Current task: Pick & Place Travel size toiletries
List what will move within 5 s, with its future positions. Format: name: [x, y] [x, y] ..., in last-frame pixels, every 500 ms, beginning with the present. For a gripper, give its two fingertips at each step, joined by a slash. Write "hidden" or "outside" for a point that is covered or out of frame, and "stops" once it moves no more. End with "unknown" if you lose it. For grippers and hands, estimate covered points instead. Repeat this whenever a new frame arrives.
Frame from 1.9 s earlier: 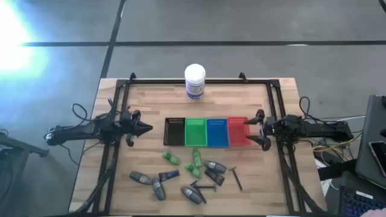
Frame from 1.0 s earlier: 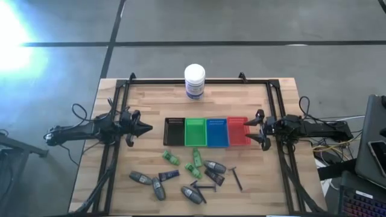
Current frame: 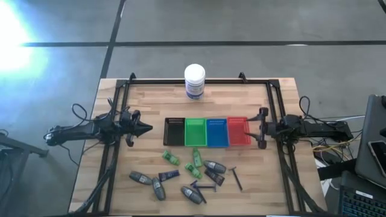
dark blue razor: [236, 178] [236, 178] [236, 178] [236, 178] [236, 178] [236, 178] hidden hidden hidden hidden [242, 142]
robot's right gripper: [243, 133]/[244, 122] [245, 135]/[243, 124] [246, 128]/[242, 129] [255, 124]/[247, 124] [244, 161]/[251, 156] [238, 177]/[247, 170] [232, 182]/[241, 174] [232, 180]/[238, 175] [234, 179]/[237, 176] [236, 176]/[236, 176] [243, 142]/[243, 141]

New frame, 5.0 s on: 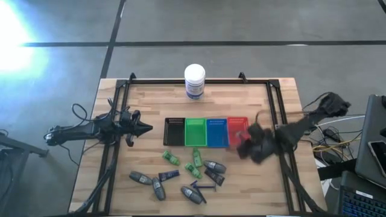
dark blue razor: [242, 142] [242, 136] stops
dark blue razor: [199, 192] [199, 192] [199, 192] [199, 192] [199, 192] [199, 192] hidden hidden hidden hidden [200, 184]
robot's right gripper: [243, 142]/[243, 141] [239, 129]/[240, 129] [237, 130]/[242, 129] [232, 146]/[237, 142] [225, 182]/[227, 174] [211, 200]/[208, 187] [204, 189]/[203, 180] [204, 190]/[204, 181] [206, 185]/[206, 182] [207, 180]/[207, 180] [214, 177]/[214, 177]

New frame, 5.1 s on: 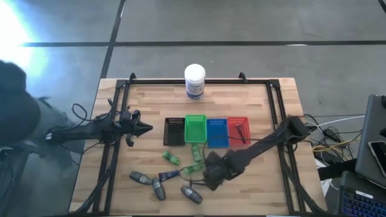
robot's right gripper: [217, 171]/[217, 170] [238, 134]/[239, 134] [240, 128]/[241, 128] [238, 128]/[239, 128] [231, 127]/[238, 127] [222, 131]/[230, 129] [218, 149]/[225, 147] [209, 172]/[217, 166] [217, 179]/[226, 170] [209, 193]/[210, 181] [201, 192]/[201, 182]

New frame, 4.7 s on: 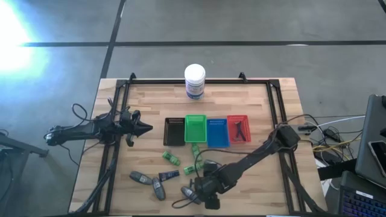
dark blue razor: [200, 184] hidden hidden hidden hidden hidden [225, 138] [231, 132] hidden hidden hidden
robot's right gripper: [205, 195]/[204, 184] [201, 191]/[200, 182] [199, 191]/[199, 181] [198, 185]/[198, 180] [202, 179]/[202, 178] [227, 149]/[228, 149] [238, 139]/[238, 139] [236, 137]/[237, 137] [236, 128]/[236, 128] [237, 130]/[237, 130] [239, 127]/[239, 127]

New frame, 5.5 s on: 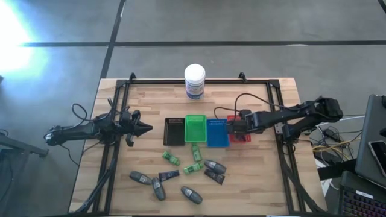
dark toiletry tube: [215, 177] [215, 177] [215, 177] [215, 177] [215, 177] [215, 177] [215, 177] [215, 177] [214, 178] [213, 181] [212, 184]
robot's right gripper: [235, 128]/[240, 128] [233, 131]/[242, 131] [229, 131]/[240, 130] [227, 130]/[237, 128] [216, 146]/[223, 140] [215, 165]/[219, 156] [221, 176]/[224, 164] [214, 172]/[216, 159] [211, 175]/[214, 163] stops

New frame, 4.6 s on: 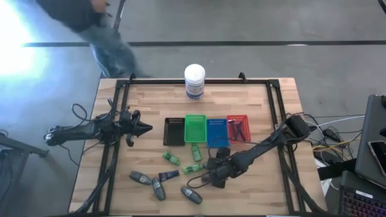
gray roll-on deodorant: [214, 167] [214, 167] [214, 160] [216, 143] [216, 134] stops
robot's right gripper: [213, 174]/[215, 161] [212, 173]/[215, 163] [213, 171]/[216, 164] [214, 139]/[220, 138] [212, 136]/[221, 136] [207, 133]/[218, 132] [206, 170]/[210, 160] [201, 183]/[204, 172] [195, 199]/[199, 185] [190, 204]/[195, 191] [193, 200]/[197, 191]

